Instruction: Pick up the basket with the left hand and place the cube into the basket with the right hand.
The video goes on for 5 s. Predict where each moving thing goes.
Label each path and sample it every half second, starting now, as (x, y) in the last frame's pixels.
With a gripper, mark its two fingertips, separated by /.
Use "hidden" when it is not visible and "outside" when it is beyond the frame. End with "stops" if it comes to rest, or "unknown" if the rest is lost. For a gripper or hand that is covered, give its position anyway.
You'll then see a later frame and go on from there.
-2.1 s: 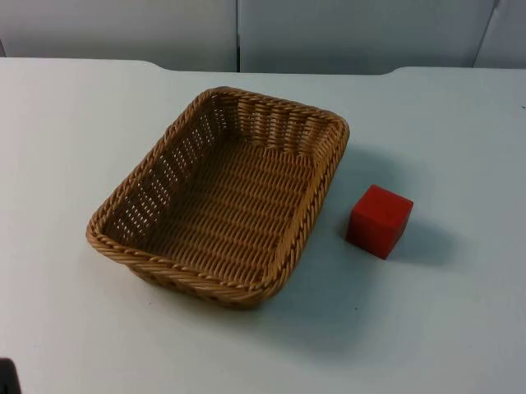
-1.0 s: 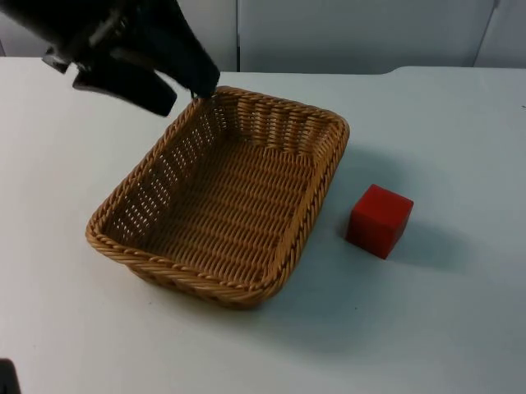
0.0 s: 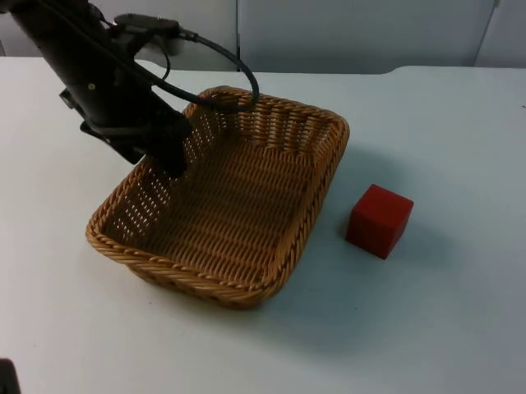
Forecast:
brown wicker basket: (223, 197) (221, 194) (209, 164) (208, 150) (209, 149) (209, 149) (209, 149) (209, 149) (209, 149) (209, 145) (209, 135)
left gripper: (146, 165)/(178, 170) (156, 173)/(171, 177) (148, 143)/(160, 146) (147, 131)/(159, 133) (148, 130)/(159, 133) (148, 130)/(159, 133) (148, 130)/(160, 133) (148, 130)/(160, 133) (148, 130)/(160, 133) (147, 127)/(160, 130) (146, 119)/(158, 121)
right gripper: outside outside outside outside outside outside outside outside outside (476, 134)/(457, 100) (435, 176)/(427, 140)

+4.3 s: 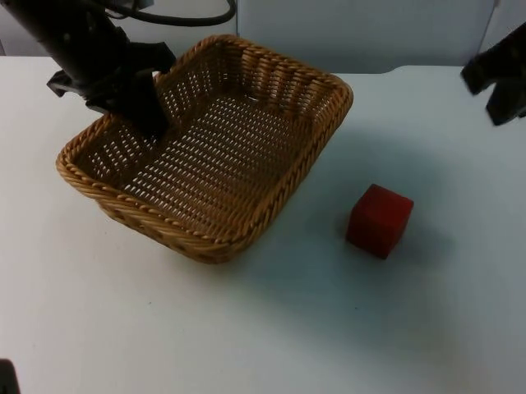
brown wicker basket: (209, 149) (209, 139) (209, 129) (209, 118) (207, 105) (205, 97) (205, 97) (204, 125) (227, 131) (232, 129) (235, 128)
red cube: (380, 222) (379, 220) (379, 219) (378, 218) (379, 215) (381, 213) (381, 120) (334, 68) (274, 105) (243, 123) (241, 123)
left gripper: (148, 130)/(160, 133) (147, 122)/(159, 125) (146, 114)/(157, 117) (145, 106)/(155, 108) (141, 92)/(152, 95) (139, 80)/(150, 83) (139, 80)/(150, 83) (148, 112)/(159, 114) (171, 122)/(182, 124) stops
right gripper: (493, 117)/(468, 85) (451, 160)/(439, 124) (410, 202)/(409, 164) (368, 244)/(380, 204) (372, 239)/(386, 200) (367, 240)/(390, 200) (370, 145)/(392, 107) (323, 95)/(345, 56) (261, 140)/(284, 98) (227, 134)/(254, 102) (217, 108)/(251, 79)

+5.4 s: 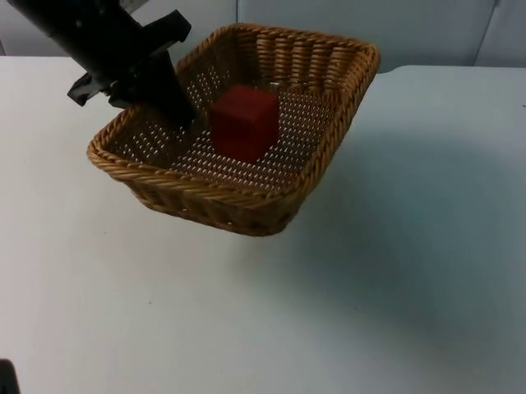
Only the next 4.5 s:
brown wicker basket: (237, 129) (245, 160) (248, 179) (248, 190) stops
red cube: (244, 123) (249, 156) (251, 176) (249, 190) stops
left gripper: (178, 121)/(189, 122) (185, 149)/(197, 151) (189, 164)/(201, 167) (170, 144)/(216, 140) outside outside outside outside outside outside

